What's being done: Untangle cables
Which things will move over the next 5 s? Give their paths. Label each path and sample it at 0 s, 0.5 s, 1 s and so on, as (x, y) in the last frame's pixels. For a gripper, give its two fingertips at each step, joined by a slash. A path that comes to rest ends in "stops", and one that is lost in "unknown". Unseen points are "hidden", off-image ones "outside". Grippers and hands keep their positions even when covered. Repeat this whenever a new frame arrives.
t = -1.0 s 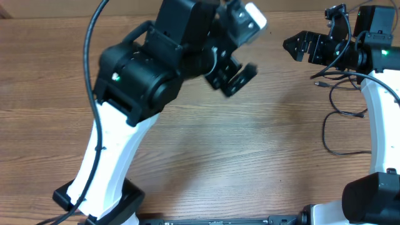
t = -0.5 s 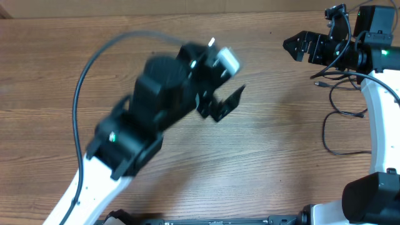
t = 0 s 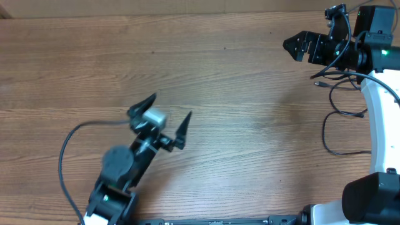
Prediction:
robot's left gripper: (157, 96)/(190, 112) (129, 123)/(160, 128) (115, 131)/(148, 133) (106, 131)/(140, 132) stops
robot's right gripper: (286, 45)/(311, 49) (286, 45)/(311, 49) (286, 45)/(311, 49) (286, 45)/(311, 49) (286, 45)/(311, 49) (287, 45)/(313, 49) (296, 50)/(327, 54) (286, 77)/(317, 75) (279, 118)/(308, 114) (280, 129)/(308, 126) (283, 129)/(314, 123)

